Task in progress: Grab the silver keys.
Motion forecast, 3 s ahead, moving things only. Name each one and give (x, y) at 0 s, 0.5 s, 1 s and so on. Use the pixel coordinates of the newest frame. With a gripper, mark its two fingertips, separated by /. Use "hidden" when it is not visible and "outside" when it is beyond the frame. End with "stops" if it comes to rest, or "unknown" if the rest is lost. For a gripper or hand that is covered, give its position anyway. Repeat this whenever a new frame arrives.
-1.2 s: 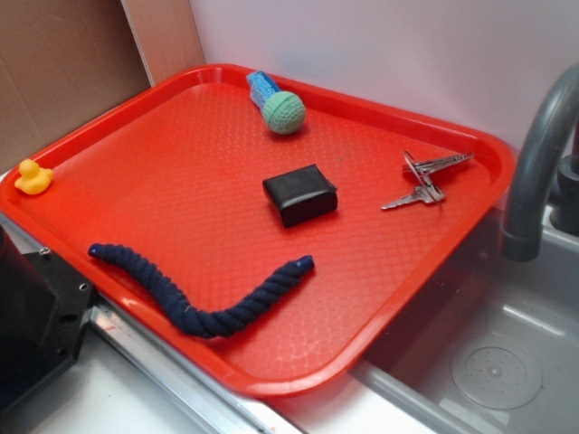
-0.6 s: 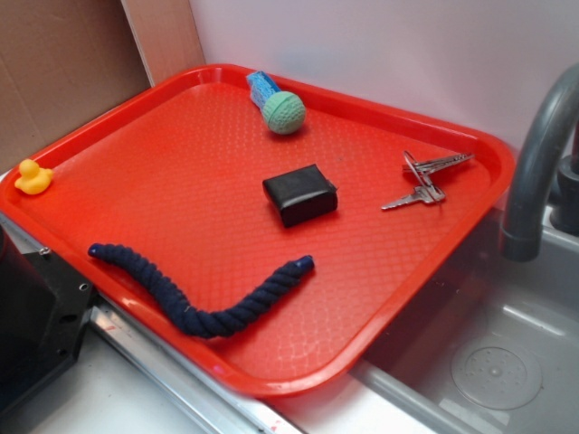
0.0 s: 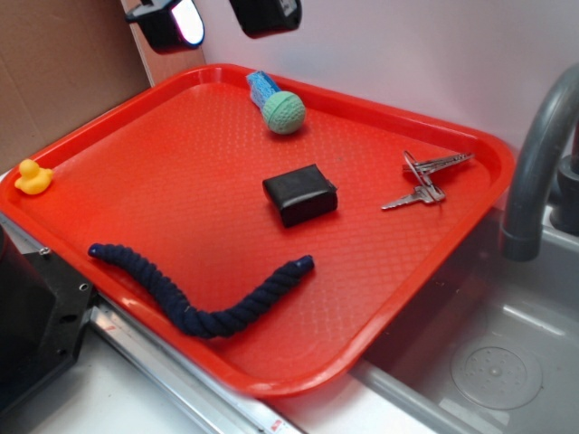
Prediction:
silver keys: (427, 179) (427, 179) (427, 179) (427, 179) (427, 179) (301, 110) (226, 69)
robot's right gripper: (214, 32)/(290, 12) (217, 32)/(293, 11) (325, 108)/(406, 94) (378, 145)/(457, 137) (416, 168)/(465, 166) (367, 118)/(387, 118) outside

